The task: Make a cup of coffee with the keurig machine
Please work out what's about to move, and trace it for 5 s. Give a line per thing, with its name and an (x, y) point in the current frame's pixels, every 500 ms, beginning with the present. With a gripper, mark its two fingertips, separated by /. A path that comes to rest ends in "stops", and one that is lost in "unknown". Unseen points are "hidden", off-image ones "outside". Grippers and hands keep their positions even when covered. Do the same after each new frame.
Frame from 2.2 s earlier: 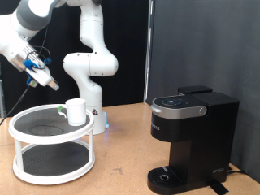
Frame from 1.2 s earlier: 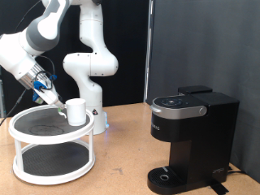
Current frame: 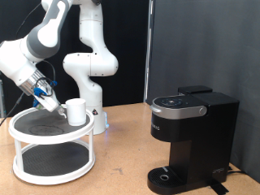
white mug with green-taped handle: (75, 112) (74, 111) (76, 96) (78, 91) (95, 103) (108, 115) (115, 125) (122, 135) (132, 145) (143, 156) (151, 161)
gripper: (62, 109)/(63, 112) (62, 110)/(62, 110) (63, 97)/(63, 97) (65, 91)/(65, 91) (82, 104)/(82, 104) (96, 110)/(96, 110) (100, 112)/(100, 113) (109, 128)/(109, 128) (120, 146)/(120, 146) (131, 154)/(131, 154) (138, 156)/(138, 156)

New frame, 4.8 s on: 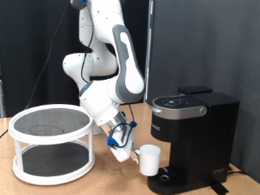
white mug with green-taped handle: (149, 160) (155, 162) (160, 165) stops
gripper: (136, 155)/(135, 155) (141, 158)/(141, 158) (147, 160)/(147, 160) (147, 159)/(147, 162) (140, 156)/(139, 167) (131, 150)/(130, 161) (136, 142)/(135, 154) (139, 124)/(140, 134) (141, 111)/(142, 121) (146, 90)/(149, 98) (151, 67)/(153, 71)

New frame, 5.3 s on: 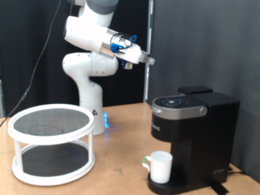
gripper: (152, 59)/(153, 62) (156, 59)/(161, 59) (167, 59)/(174, 62) (164, 66)/(175, 65) (168, 63)/(183, 63) (164, 70)/(179, 70) (166, 76)/(181, 77) (170, 84)/(175, 84) (172, 94)/(172, 94) (173, 98)/(173, 98) (173, 101)/(173, 101)

